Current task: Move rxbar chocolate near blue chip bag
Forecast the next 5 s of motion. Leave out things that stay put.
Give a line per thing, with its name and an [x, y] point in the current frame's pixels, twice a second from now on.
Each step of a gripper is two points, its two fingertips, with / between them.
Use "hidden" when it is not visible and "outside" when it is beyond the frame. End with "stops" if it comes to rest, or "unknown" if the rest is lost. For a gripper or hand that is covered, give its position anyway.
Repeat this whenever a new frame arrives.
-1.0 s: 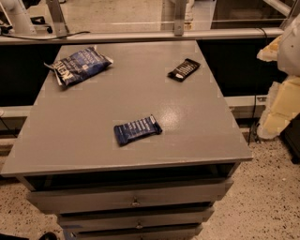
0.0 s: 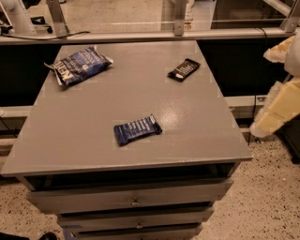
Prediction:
white gripper with yellow fingers: [255, 132]/[265, 55] [219, 105]/[245, 46] [189, 83]/[225, 44] [175, 84]/[210, 53] [172, 82]/[205, 58] [171, 80]/[202, 59] [169, 78]/[197, 59] [174, 73]/[187, 62] [180, 68]/[183, 64] [179, 70]/[181, 65] [178, 72]/[179, 67]

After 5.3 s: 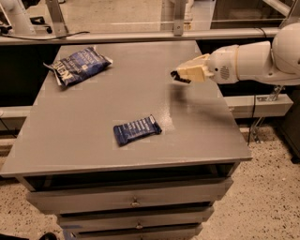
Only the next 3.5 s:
black chocolate rxbar: [183, 74] [178, 98] [170, 117] [164, 125] [163, 130] [166, 141] [167, 145] [167, 145]
white gripper with yellow fingers: [178, 73]/[178, 68] [178, 97]/[177, 91] [173, 115]/[172, 109] [167, 124]/[167, 118] [166, 130]/[165, 123] [175, 153]/[173, 107] [185, 165]/[182, 95] [193, 138]/[198, 74]

